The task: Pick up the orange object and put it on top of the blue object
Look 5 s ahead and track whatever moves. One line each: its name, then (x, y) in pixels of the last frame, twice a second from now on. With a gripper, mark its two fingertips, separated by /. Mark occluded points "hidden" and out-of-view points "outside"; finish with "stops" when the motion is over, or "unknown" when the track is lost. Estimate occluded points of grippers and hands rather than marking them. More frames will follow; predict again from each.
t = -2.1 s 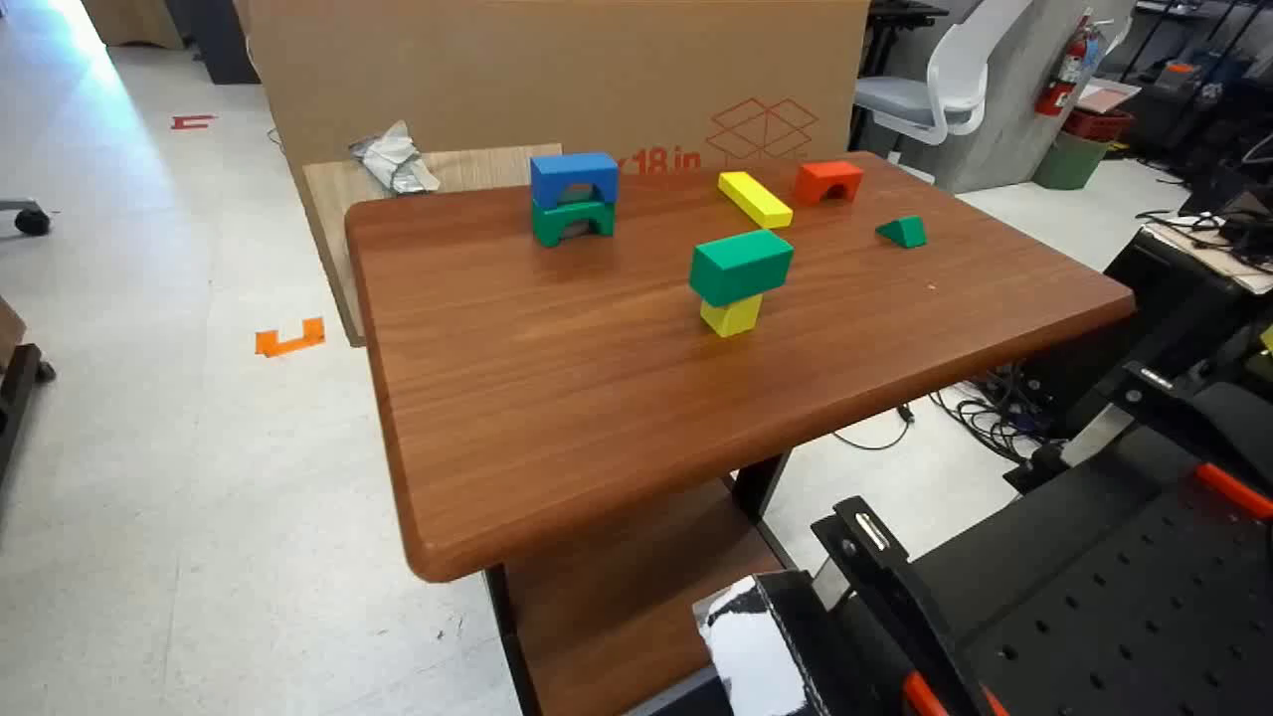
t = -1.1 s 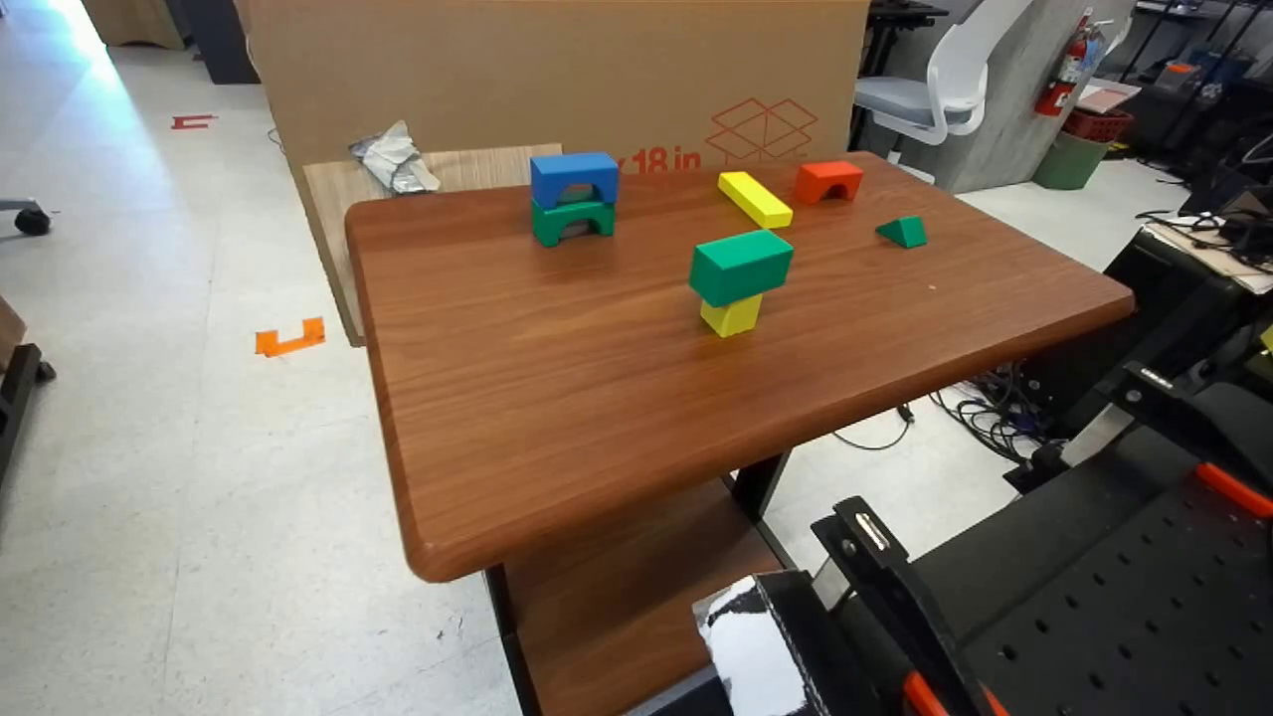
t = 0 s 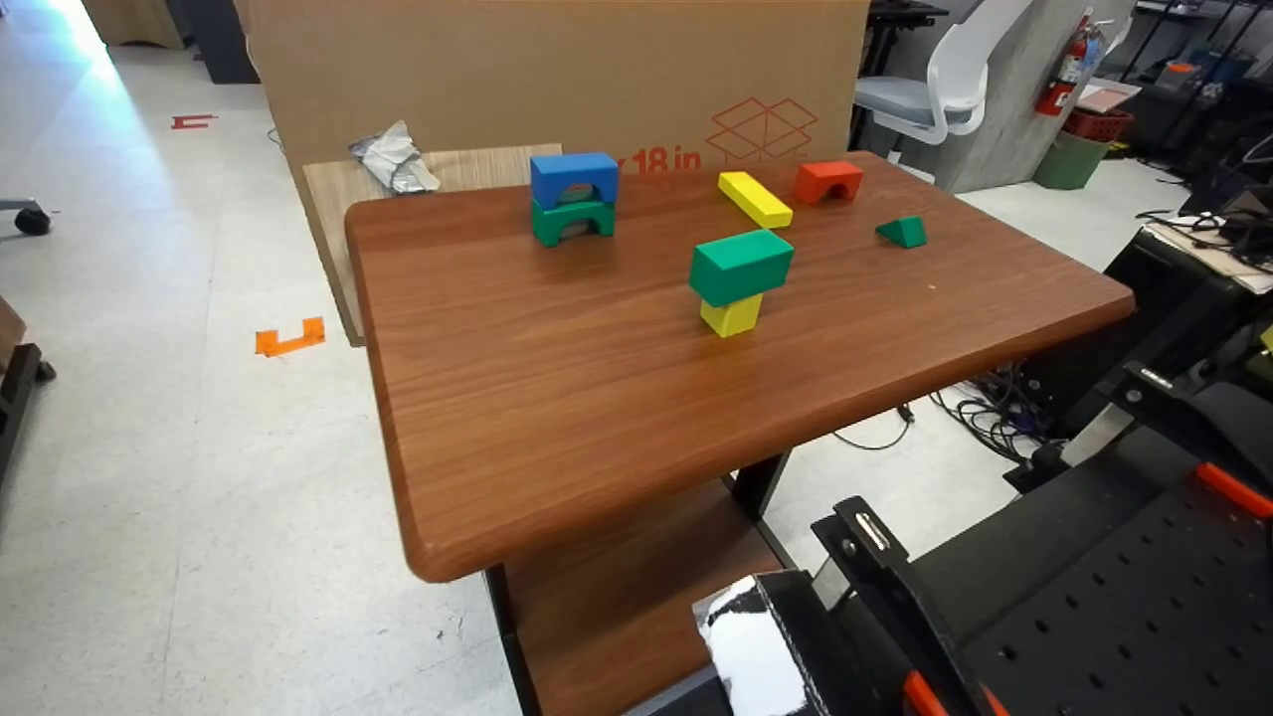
gripper: outside outside outside (982, 29)/(885, 9) (908, 114)/(820, 104) (889, 139)/(805, 137) (899, 143)/(819, 150) (903, 153)/(828, 167) (888, 156)/(816, 172) (876, 162)/(806, 181) (877, 168)/(809, 190)

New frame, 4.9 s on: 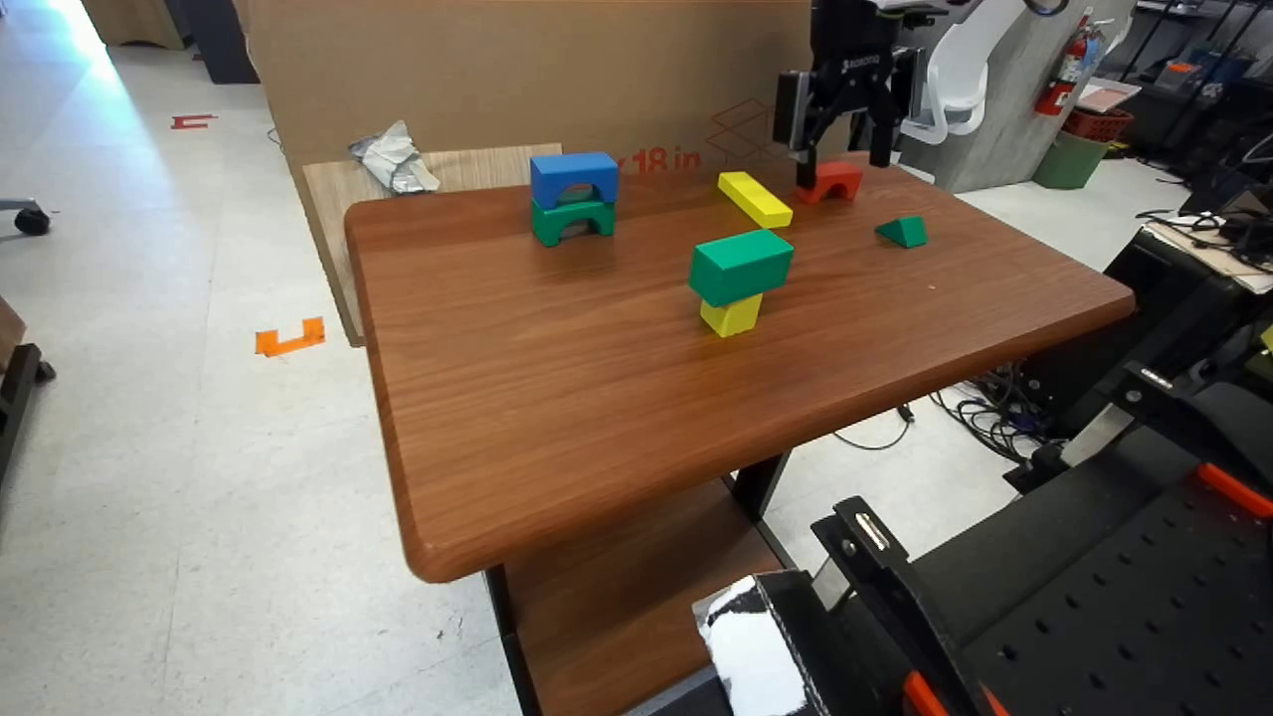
orange arch block: (827, 181) (830, 170) (806, 97) (751, 12) (691, 1) (654, 16) (630, 39) (606, 63) (597, 70) (599, 85) (601, 103)
gripper: (877, 167)/(809, 188) (860, 176)/(812, 191) (837, 107)/(783, 112) (787, 7)/outside outside (698, 47)/(614, 43) (682, 72)/(599, 78) (656, 80)/(570, 89) (643, 81)/(555, 90) (645, 94)/(557, 103) (653, 117)/(567, 129)

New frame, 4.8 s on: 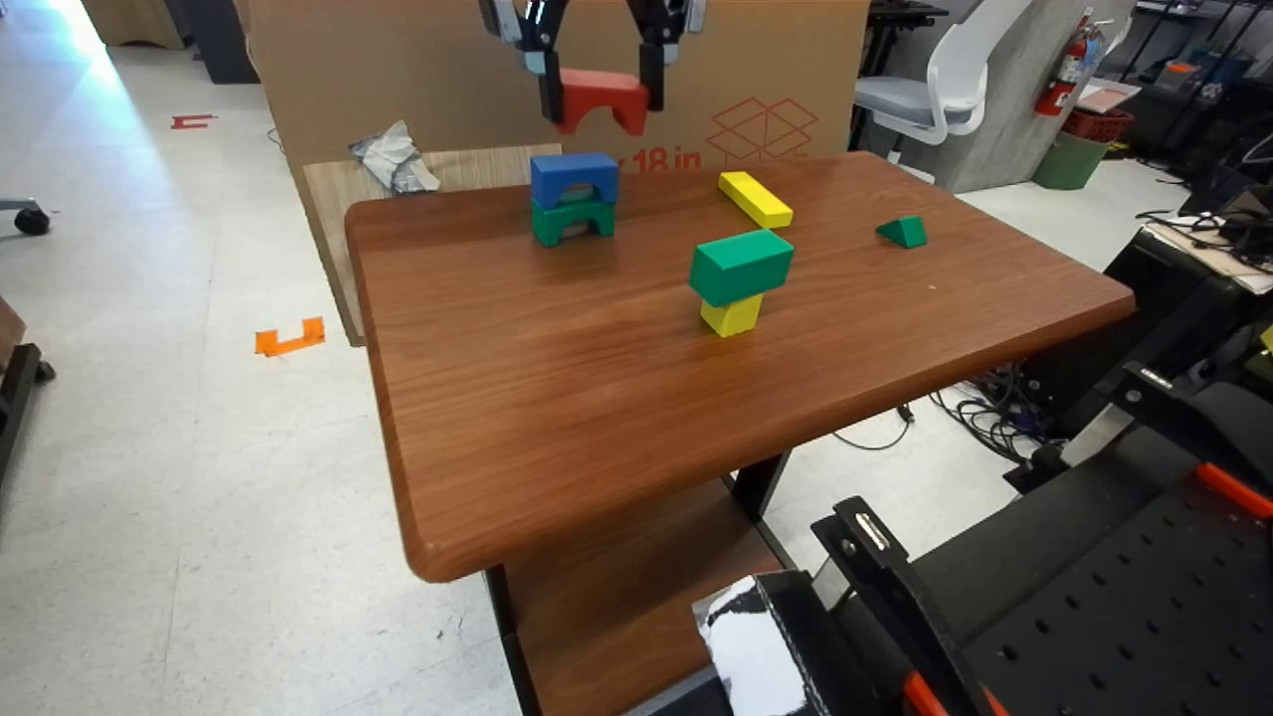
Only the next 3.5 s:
orange arch block: (601, 99) (602, 108) (598, 114) (589, 122) (584, 130) stops
gripper: (648, 110)/(562, 121) (652, 122)/(568, 135) (642, 119)/(562, 131) (632, 131)/(554, 142) (627, 137)/(549, 149) (626, 134)/(548, 147) (638, 118)/(528, 134) (671, 48)/(551, 34)

